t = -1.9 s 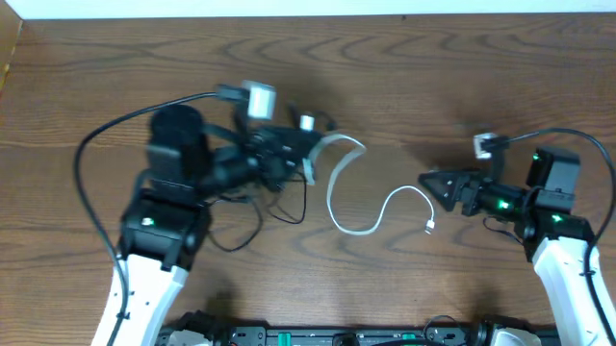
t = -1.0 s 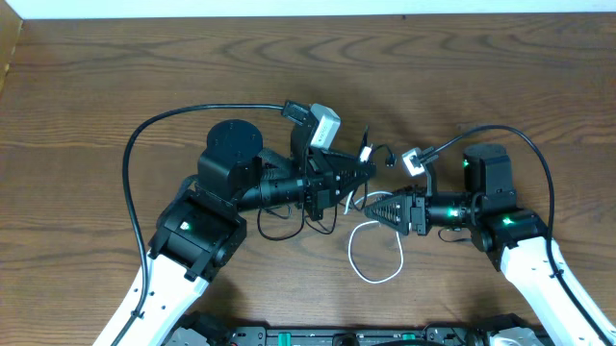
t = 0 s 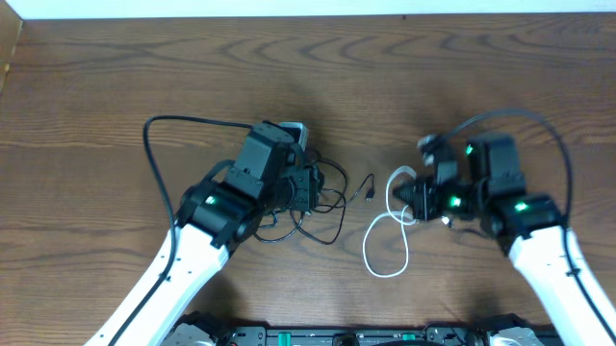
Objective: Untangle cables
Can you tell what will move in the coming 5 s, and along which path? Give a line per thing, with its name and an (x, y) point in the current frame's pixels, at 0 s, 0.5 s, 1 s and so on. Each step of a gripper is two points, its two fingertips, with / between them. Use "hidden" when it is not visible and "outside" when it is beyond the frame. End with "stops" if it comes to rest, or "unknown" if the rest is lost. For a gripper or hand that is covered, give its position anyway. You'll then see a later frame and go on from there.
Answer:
white USB cable: (396, 223) (467, 140) (560, 163) (573, 179) (570, 199) stops
thin black cable: (327, 200) (329, 197) (329, 197) (329, 197) (329, 197) (328, 197) (324, 197) (323, 192) (385, 173) (404, 172) (408, 174)
thick black cable: (300, 200) (300, 197) (300, 197) (300, 197) (300, 197) (299, 197) (294, 195) (291, 195) (301, 191) (318, 195) (336, 199)
left gripper: (319, 173)/(320, 180) (309, 176)/(310, 183) (309, 176)/(310, 183) (307, 174)/(307, 185) (300, 167)/(298, 195) (289, 164)/(288, 197) (271, 165)/(275, 195) (267, 165)/(272, 195) (295, 171)/(298, 184) (334, 183)/(336, 191) (368, 194)/(370, 202)
right gripper: (394, 194)/(395, 189) (495, 135)/(494, 125) (603, 154)/(604, 146) outside (468, 139)/(470, 130) (392, 172)/(397, 162) (328, 189)/(334, 175) (325, 170)/(328, 163) (396, 122)/(400, 115) (410, 108)/(414, 101) (407, 103)/(412, 96)

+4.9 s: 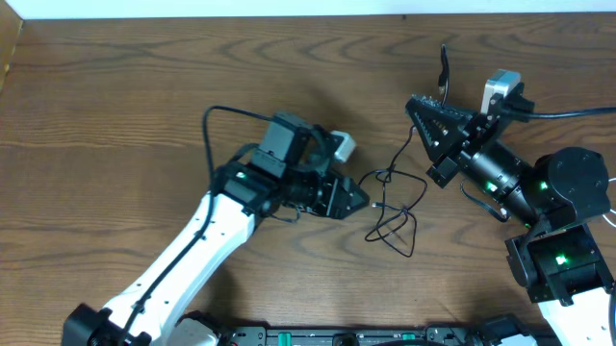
thin black cable: (408, 175) (409, 172) (408, 168) (406, 168) (398, 175) (360, 170) (358, 187) (360, 186) (358, 190) (367, 196) (392, 178)
thick black cable: (332, 200) (353, 196) (360, 194) (364, 194) (366, 192) (331, 194) (318, 192) (323, 194) stops
left gripper: (366, 193)/(368, 202) (379, 197)/(380, 204) (382, 192)/(382, 198) (393, 188)/(394, 194) (372, 185)/(372, 191) (362, 154)/(362, 159) (368, 178)/(368, 183) (370, 189)/(370, 194) (362, 184)/(362, 188) (378, 200)/(377, 206) (378, 208)/(377, 214)
right gripper: (406, 105)/(411, 98) (410, 94)/(414, 88) (406, 92)/(411, 86) (407, 90)/(412, 84) (402, 111)/(407, 104) (404, 165)/(408, 156) (377, 163)/(380, 158) (373, 160)/(372, 151) (371, 177)/(363, 159) (376, 168)/(375, 159) (394, 153)/(395, 147)

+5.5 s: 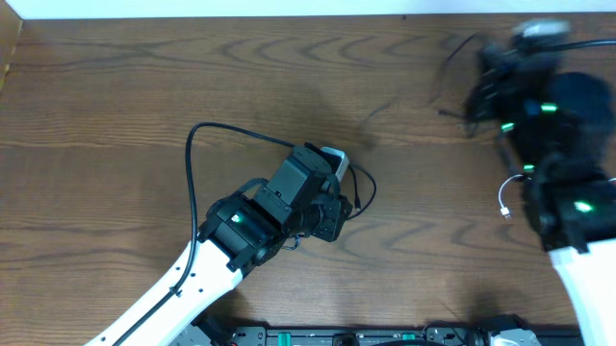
thin black cable: (448, 86) (508, 137) (568, 188) (569, 196) (569, 203) (570, 210) stops
thick black cable: (322, 194) (322, 194) (322, 194) (322, 194) (322, 194) (322, 194) (318, 197) (308, 198) (370, 149) (517, 102) (514, 123)
left gripper: (351, 203)/(349, 210) (340, 200)/(338, 207) (329, 197)/(327, 205) (302, 189)/(304, 204) (274, 181)/(280, 204) (246, 176)/(258, 204) (219, 183)/(241, 204) (219, 183)/(241, 204) (219, 183)/(241, 204) (219, 182)/(241, 202) (219, 176)/(243, 195)
right gripper: (469, 113)/(470, 106) (541, 122)/(542, 115) (614, 130)/(614, 124) (543, 132)/(545, 125) (471, 135)/(474, 126) (394, 147)/(398, 135) (312, 187)/(315, 170) (308, 176)/(308, 168) (390, 126)/(389, 119) (551, 99)/(552, 90) (541, 104)/(542, 91)

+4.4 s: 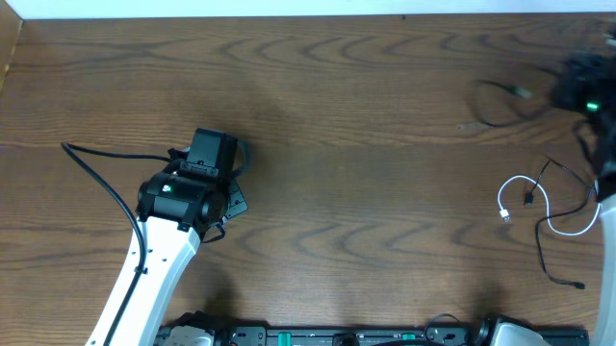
thick black cable: (518, 98) (515, 119) (512, 139) (510, 152) stops
left gripper: (219, 183)/(241, 204) (219, 177)/(242, 196) (219, 172)/(244, 189) (222, 173)/(248, 187) (213, 194)/(246, 200) (172, 234)/(226, 230) (164, 245)/(222, 239) stops
right gripper: (552, 98)/(553, 90) (543, 103)/(544, 91) (534, 108)/(535, 92) (499, 135)/(504, 111) (454, 179)/(476, 152) (469, 196)/(516, 182) (468, 228)/(521, 216) (469, 234)/(521, 221) (462, 208)/(526, 192) (449, 201)/(511, 185) (441, 200)/(500, 185)

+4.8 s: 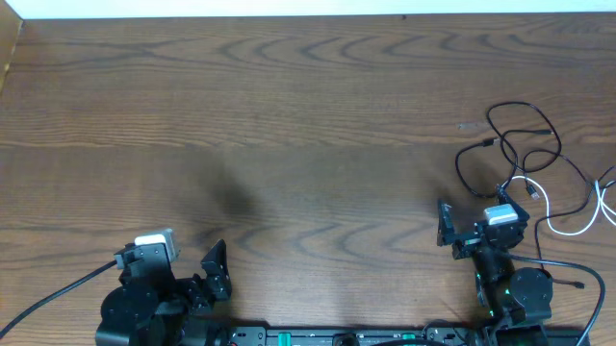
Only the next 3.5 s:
left gripper: (164, 246)/(222, 240) (162, 245)/(220, 239) (160, 244)/(218, 237) (155, 225)/(211, 213) (159, 203)/(210, 190) (164, 197)/(215, 187) stops

